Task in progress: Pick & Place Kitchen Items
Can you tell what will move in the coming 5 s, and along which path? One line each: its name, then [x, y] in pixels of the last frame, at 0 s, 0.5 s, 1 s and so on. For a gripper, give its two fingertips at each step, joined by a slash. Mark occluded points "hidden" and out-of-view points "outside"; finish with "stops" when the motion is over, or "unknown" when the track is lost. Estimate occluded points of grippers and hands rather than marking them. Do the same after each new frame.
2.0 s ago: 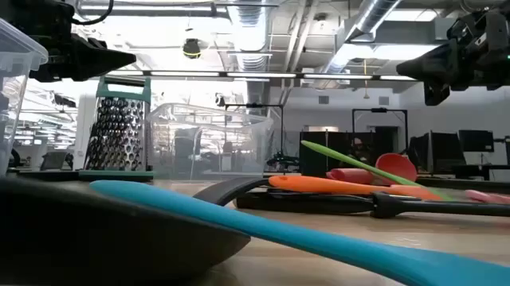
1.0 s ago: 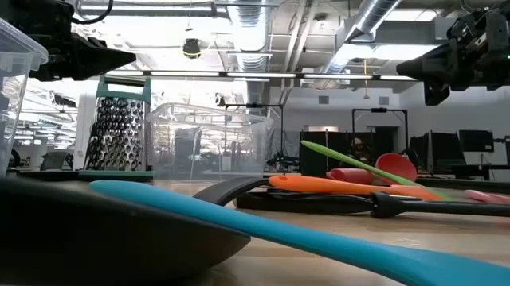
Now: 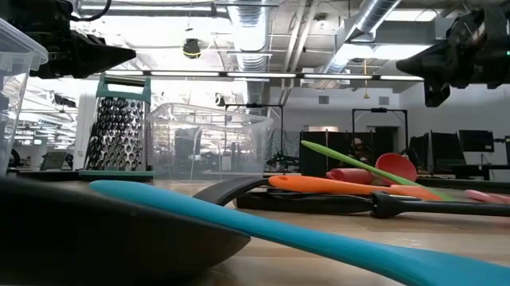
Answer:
robot's left gripper: [135, 55]/[135, 55] [135, 53]/[135, 53] [132, 49]/[132, 48] [124, 12]/[123, 12] outside outside [258, 48]/[259, 32] [266, 71]/[271, 59] [275, 51]/[281, 38] [307, 73]/[314, 64] [321, 106]/[328, 102]

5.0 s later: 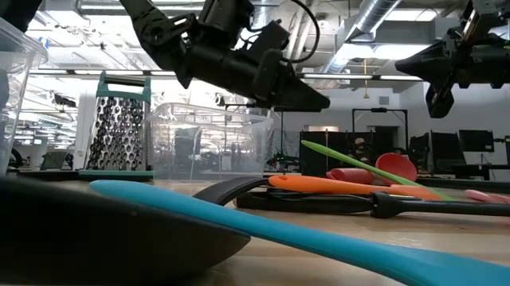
green spatula: [384, 172] [384, 172] [384, 172] [384, 172] [384, 172] [384, 172] [389, 172] [378, 158] [352, 121] [308, 55] hidden
robot's left gripper: [321, 106]/[328, 102] [324, 119]/[331, 118] [324, 140]/[332, 143] [322, 144]/[330, 147] [321, 147]/[329, 149] [323, 148]/[328, 147] [324, 148]/[326, 148] [325, 145]/[325, 145] [321, 103]/[321, 103] [265, 31]/[265, 31] outside

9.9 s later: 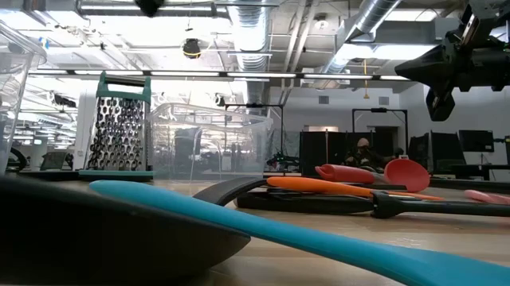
blue spatula: [319, 241] [319, 241] [319, 241] [319, 241] [319, 241] [319, 241] [319, 241] [319, 241] [321, 240] [324, 240] [346, 218]
black serving spoon: [127, 229] [127, 229] [127, 229] [127, 229] [127, 229] [127, 229] [127, 229] [127, 229] [128, 226] [130, 221] [143, 195]
robot's left gripper: outside [204, 87]/[186, 55] [206, 57]/[186, 21] [213, 52]/[191, 21] [183, 59]/[127, 3] [206, 147]/[174, 118] [190, 178]/[143, 153] [161, 200]/[94, 188] [156, 207]/[93, 202] [148, 203]/[113, 198] [142, 197]/[140, 197]

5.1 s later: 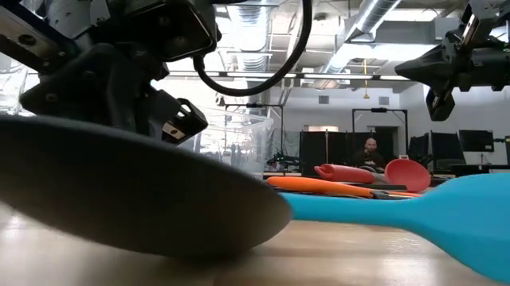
blue spatula: [351, 212] [352, 191] [316, 122] [298, 115] [257, 94] [210, 41] hidden hidden hidden hidden hidden
black serving spoon: [147, 188] [165, 189] [165, 189] [165, 189] [149, 190] [131, 191] stops
robot's left gripper: [146, 196]/[145, 196] [161, 163]/[161, 163] [202, 8]/[201, 8] [205, 1]/[205, 1] outside outside outside outside outside outside outside

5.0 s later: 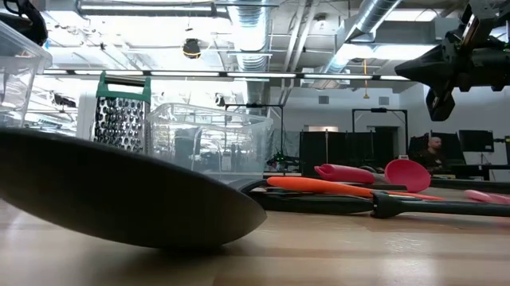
robot's left gripper: outside outside outside outside [270, 2]/outside [254, 15]/outside outside outside outside outside outside
robot's right gripper: [393, 72]/[393, 73] [393, 72]/[393, 73] [393, 72]/[393, 73] [393, 72]/[393, 73] [393, 72]/[393, 73] [393, 72]/[393, 73] [391, 66]/[391, 67] [418, 3]/[417, 4] outside [307, 44]/[308, 45] [322, 122]/[320, 117]

